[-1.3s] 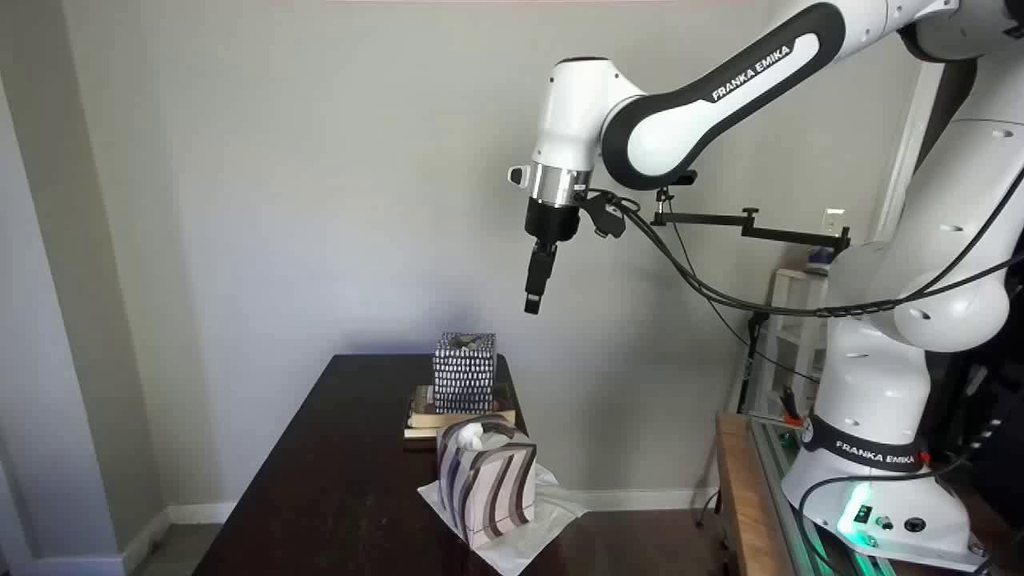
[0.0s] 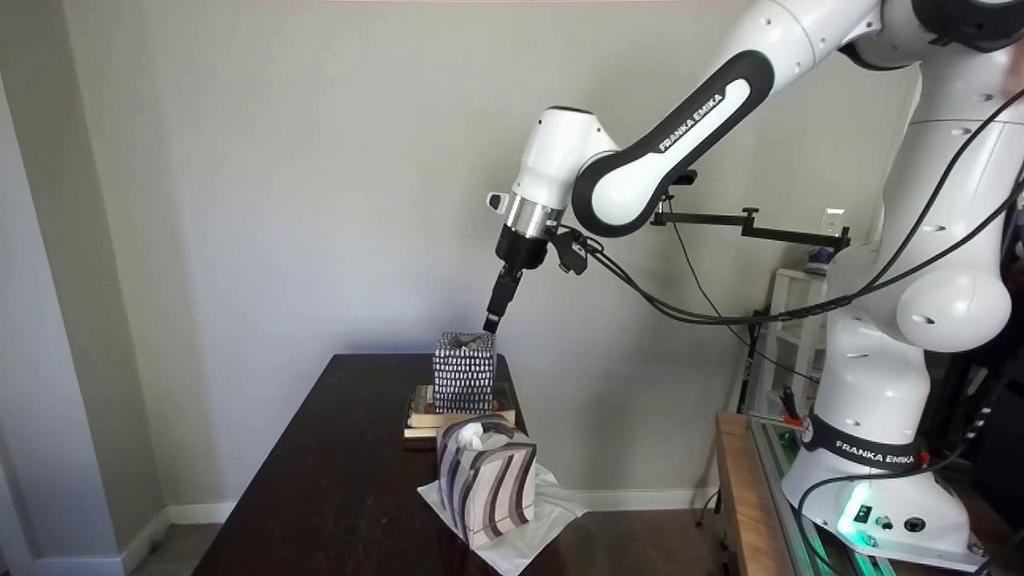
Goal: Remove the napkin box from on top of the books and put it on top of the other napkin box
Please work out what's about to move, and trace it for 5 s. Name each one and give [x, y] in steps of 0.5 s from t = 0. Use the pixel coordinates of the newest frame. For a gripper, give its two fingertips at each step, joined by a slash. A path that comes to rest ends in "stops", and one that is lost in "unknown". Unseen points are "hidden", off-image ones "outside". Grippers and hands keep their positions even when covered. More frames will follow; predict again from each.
black and white patterned napkin box: [464, 373] [464, 373] [464, 373] [461, 376] [459, 378] [455, 381] [446, 377] [436, 352] [456, 381] [464, 390] [469, 395]
gripper: [499, 309]/[489, 330] [479, 325]/[471, 345] [457, 342]/[450, 364] [457, 355]/[452, 372] [448, 361]/[446, 366] [447, 361]/[447, 361] [440, 353]/[440, 353] [431, 320]/[431, 320] [451, 341]/[451, 342] [473, 364]/[473, 364] [474, 367]/[474, 368]

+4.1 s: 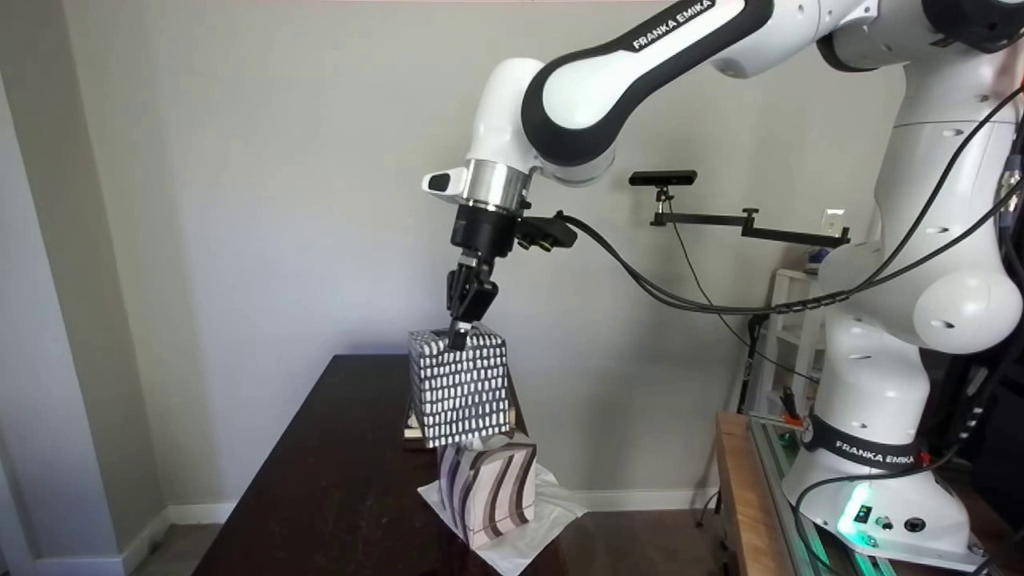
black and white patterned napkin box: [459, 386] [464, 391] [469, 396] [475, 400] [482, 399] stops
gripper: [454, 346]/[455, 346] [474, 365]/[475, 365] [474, 368]/[475, 369] [476, 369]/[476, 370] [484, 367]/[484, 367] [487, 370]/[487, 371] [482, 373]/[483, 373] [481, 375]/[484, 378] [472, 363]/[489, 379] [469, 344]/[490, 368] [491, 309]/[493, 334]

